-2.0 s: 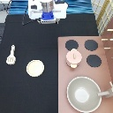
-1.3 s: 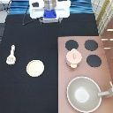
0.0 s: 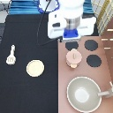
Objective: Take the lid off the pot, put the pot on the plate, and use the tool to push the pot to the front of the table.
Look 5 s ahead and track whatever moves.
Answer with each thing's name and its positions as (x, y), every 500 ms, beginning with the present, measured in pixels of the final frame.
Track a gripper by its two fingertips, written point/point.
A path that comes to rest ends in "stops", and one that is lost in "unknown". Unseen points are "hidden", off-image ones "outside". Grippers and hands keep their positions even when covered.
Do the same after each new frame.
pink pot lid: (74, 57) (74, 57) (74, 57) (74, 57) (75, 57) (75, 57) (76, 57) (78, 49) (75, 44) (72, 39) (71, 41)
gripper: (61, 41)/(77, 40) (66, 50)/(81, 49) (67, 55)/(80, 54) (67, 58)/(79, 57) (69, 58)/(78, 57) (74, 58)/(75, 57) (75, 57)/(76, 57) (77, 48)/(78, 48) (74, 39)/(75, 39) (71, 38)/(72, 38) (70, 40)/(71, 40)

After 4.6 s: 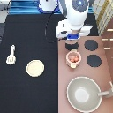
pink pot lid: (71, 38) (71, 41) (71, 44) (71, 45) stops
gripper: (71, 38)/(72, 38) (70, 41)/(71, 41) (71, 43)/(72, 43) (69, 40)/(75, 39) (66, 39)/(79, 38) (63, 44)/(77, 44) (59, 51)/(73, 51) (59, 53)/(71, 53) (59, 57)/(71, 58) (60, 59)/(71, 59) (62, 59)/(68, 59)

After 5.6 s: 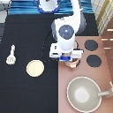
pink pot with red food: (72, 59) (68, 57) (63, 55) (58, 55) (50, 57) (41, 60) (34, 62) (34, 64) (35, 66) (35, 66) (35, 67)
gripper: (65, 59)/(66, 59) (64, 59)/(65, 59) (58, 56)/(61, 56) (49, 53)/(52, 53) (36, 52)/(38, 52) (26, 57)/(28, 57) (27, 63)/(29, 63) (27, 65)/(29, 65) (28, 67)/(29, 67) (27, 68)/(31, 68) (16, 64)/(29, 65)

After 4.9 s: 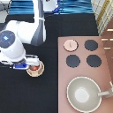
cream slotted spatula: hidden hidden (12, 56) (12, 56) (12, 56) (12, 56) (12, 56) (12, 56) (12, 56) (11, 55) (10, 54)
gripper: (19, 65)/(29, 66) (7, 61)/(22, 62) (1, 57)/(15, 58) (0, 53)/(14, 53) outside/(13, 48) (2, 46)/(15, 46) (5, 45)/(16, 45) (5, 48)/(16, 48) (8, 51)/(18, 51) (11, 51)/(17, 51) (12, 51)/(14, 51)

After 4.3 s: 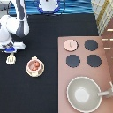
pink pot with red food: (35, 67) (35, 67) (35, 67) (35, 67) (35, 67) (35, 67) (35, 67) (35, 67) (34, 70) (33, 78) (34, 84)
cream round plate: (35, 68) (35, 68) (35, 68) (35, 68) (35, 68) (35, 68) (35, 68) (35, 68) (35, 71) (35, 79) (35, 84)
cream slotted spatula: (12, 56) (11, 54) (10, 53) (14, 50) (21, 47) (28, 45) (35, 43) (37, 46) (37, 50) (35, 58) (33, 66)
gripper: (10, 51)/(17, 51) (13, 51)/(15, 51) (10, 50)/(13, 50) (11, 45)/(14, 45) (18, 43)/(21, 42) (27, 40)/(30, 39) (34, 38)/(37, 38) (37, 42)/(39, 41) (36, 47)/(38, 47) (34, 55)/(37, 55) (33, 62)/(35, 62)

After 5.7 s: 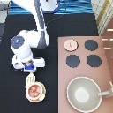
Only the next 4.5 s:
pink pot with red food: (35, 92) (38, 98) (38, 98) (38, 102) (39, 106) stops
cream round plate: (36, 92) (39, 98) (39, 98) (39, 102) (39, 105) stops
cream slotted spatula: (31, 73) (33, 79) (36, 78) (38, 81) (38, 84) (36, 79) (36, 75) (37, 72) (38, 70) (39, 70)
gripper: (31, 70)/(34, 69) (32, 74)/(35, 73) (34, 72)/(37, 71) (37, 75)/(40, 74) (37, 78)/(39, 77) (35, 72)/(38, 72) (34, 67)/(37, 67) (36, 66)/(38, 66) (38, 64)/(40, 64) (37, 64)/(43, 64)

